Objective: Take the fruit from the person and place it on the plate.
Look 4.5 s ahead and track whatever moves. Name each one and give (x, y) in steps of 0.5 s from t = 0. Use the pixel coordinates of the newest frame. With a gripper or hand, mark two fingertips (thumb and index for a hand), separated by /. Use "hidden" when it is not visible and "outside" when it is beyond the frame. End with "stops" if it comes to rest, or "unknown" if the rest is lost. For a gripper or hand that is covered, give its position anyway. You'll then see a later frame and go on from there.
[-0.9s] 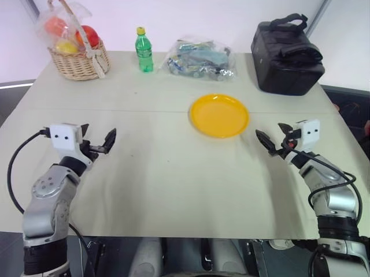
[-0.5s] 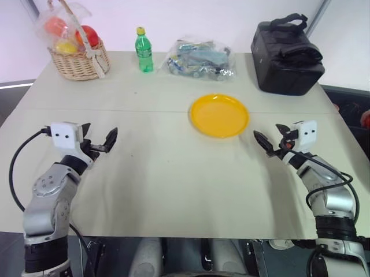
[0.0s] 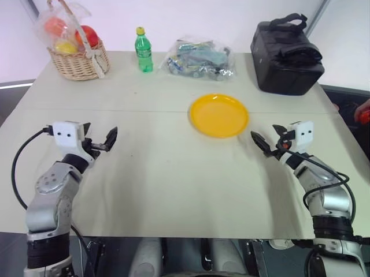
red and yellow pomegranate: (367, 118) (349, 94) (291, 72) (262, 72) (260, 74) (264, 73) (270, 78) (243, 91) (222, 109) (217, 113)
left gripper: (91, 122)/(117, 126) (92, 121)/(118, 126) (96, 113)/(122, 121) (105, 94)/(129, 109) (129, 103)/(145, 122) (135, 108)/(150, 128) (133, 109)/(149, 129) (129, 123)/(144, 142) (129, 129)/(145, 148) (122, 122)/(140, 140)
right gripper: (251, 131)/(272, 125) (248, 130)/(269, 123) (246, 129)/(268, 122) (246, 129)/(268, 122) (259, 113)/(283, 105) (260, 80)/(282, 79) (256, 73)/(279, 74) (225, 89)/(249, 87) (209, 102)/(229, 97) (226, 77)/(248, 71)
person's hand: (356, 120)/(355, 115) (352, 85)/(329, 95) (305, 61)/(267, 69) (273, 58)/(238, 68) (271, 59)/(234, 70) (274, 59)/(237, 73) (281, 62)/(239, 78) (302, 73)/(292, 85) (342, 108)/(350, 112) (352, 120)/(362, 122)

